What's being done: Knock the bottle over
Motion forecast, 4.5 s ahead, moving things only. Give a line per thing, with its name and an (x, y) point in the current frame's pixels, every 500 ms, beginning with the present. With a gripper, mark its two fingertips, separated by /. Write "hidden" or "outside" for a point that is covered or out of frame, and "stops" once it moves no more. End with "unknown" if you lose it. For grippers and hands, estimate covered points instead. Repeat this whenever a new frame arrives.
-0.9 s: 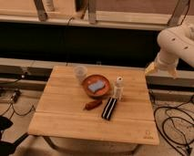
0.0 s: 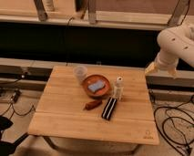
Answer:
clear plastic bottle: (118, 90) (118, 90) (118, 90) (118, 90) (118, 90) (118, 90) (118, 90) (118, 89) (118, 87) (118, 81)
robot's right gripper: (147, 76)/(172, 77) (147, 76)/(172, 77) (153, 77)/(166, 78) (157, 81)/(159, 81) (148, 92)/(149, 92) (135, 97)/(136, 97) (127, 97)/(128, 97) (120, 95)/(121, 94) (113, 85)/(114, 84) (128, 69)/(129, 68)

